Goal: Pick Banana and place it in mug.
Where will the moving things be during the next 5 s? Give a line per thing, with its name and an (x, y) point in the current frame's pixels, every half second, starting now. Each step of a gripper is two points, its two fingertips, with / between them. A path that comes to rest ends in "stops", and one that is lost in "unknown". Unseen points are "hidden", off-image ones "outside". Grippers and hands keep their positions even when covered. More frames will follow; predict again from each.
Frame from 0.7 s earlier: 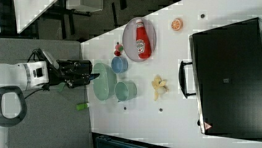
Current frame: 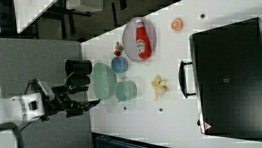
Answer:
peeled plush banana: (160, 87) (160, 87) (160, 87) (160, 88) (152, 87) (135, 85) (118, 83) (104, 88) (91, 98) (104, 96) (118, 95)
black robot gripper: (100, 101)/(88, 88) (131, 90)/(119, 87) (149, 83)/(137, 86) (159, 78)/(147, 84) (153, 77)/(142, 83) (137, 78)/(127, 83) (121, 80)/(112, 84) (107, 88)/(100, 90) (95, 100)/(90, 100) (107, 100)/(102, 99) (120, 100)/(114, 98)

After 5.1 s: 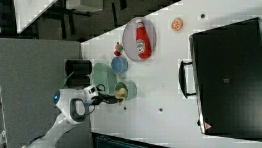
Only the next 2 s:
black robot gripper: (123, 100)/(117, 98) (113, 95)/(104, 91) (106, 93)/(95, 86) (107, 98)/(96, 85) (109, 103)/(98, 85)

